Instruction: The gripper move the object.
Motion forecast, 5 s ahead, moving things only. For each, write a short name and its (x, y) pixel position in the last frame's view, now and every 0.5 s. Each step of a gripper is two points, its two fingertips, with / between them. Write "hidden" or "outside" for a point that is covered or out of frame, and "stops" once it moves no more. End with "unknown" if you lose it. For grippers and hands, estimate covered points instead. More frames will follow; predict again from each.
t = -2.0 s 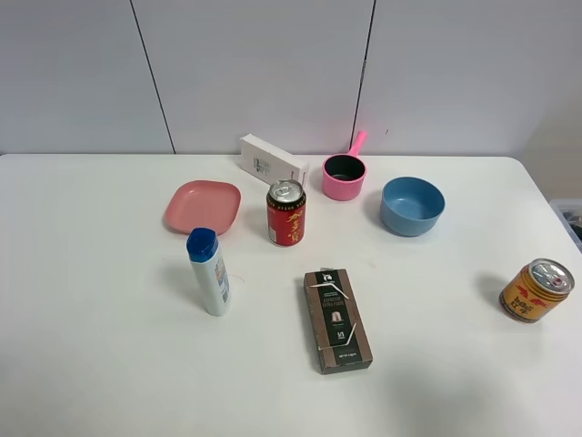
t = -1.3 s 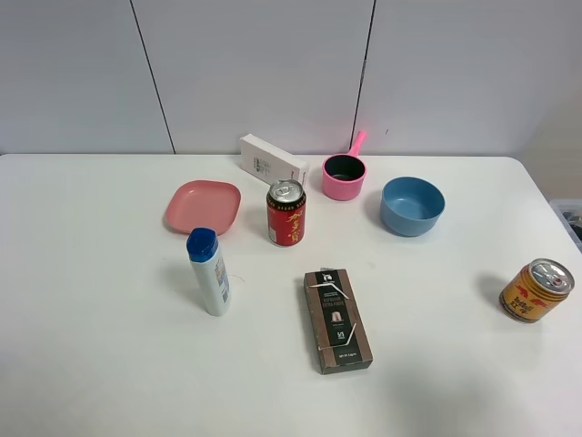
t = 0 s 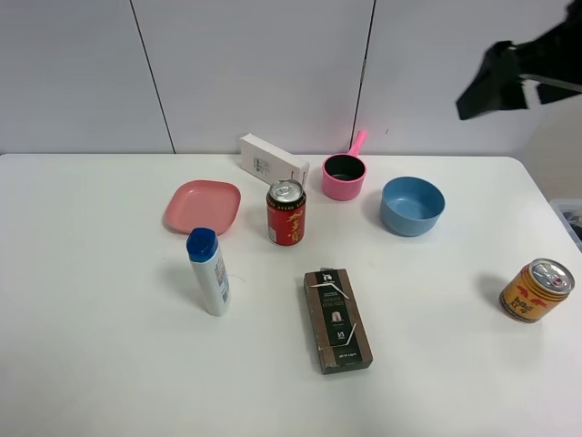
red drink can: (286, 213) (286, 213) (286, 213) (286, 213) (286, 213) (286, 213) (286, 213) (290, 208) (285, 169) (291, 135) (368, 141)
black robot gripper: (462, 117)/(543, 102) (345, 150)/(409, 128) (277, 180)/(330, 150) (262, 197)/(310, 166) (265, 219)/(309, 187) (265, 226)/(308, 194) (270, 224)/(303, 200) (273, 218)/(305, 195) (266, 177)/(304, 155) (269, 141)/(314, 119) (343, 144)/(395, 125)

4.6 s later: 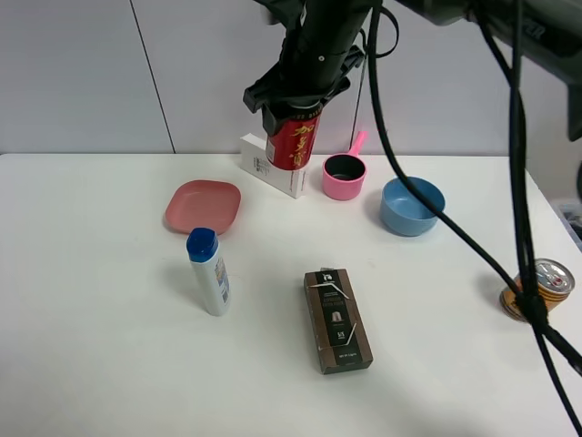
red drink can: (293, 129) (387, 144) (480, 158) (538, 168) (526, 176) (494, 189) (489, 193) stops
black robot gripper: (270, 135)/(316, 113) (361, 146)/(414, 128) (452, 158)/(512, 143) (509, 166)/(569, 156) (502, 174)/(553, 170) (475, 187)/(518, 186) (468, 191)/(512, 192) (461, 194)/(513, 197) (475, 183)/(537, 184) (499, 162)/(576, 161) (543, 143)/(580, 143)

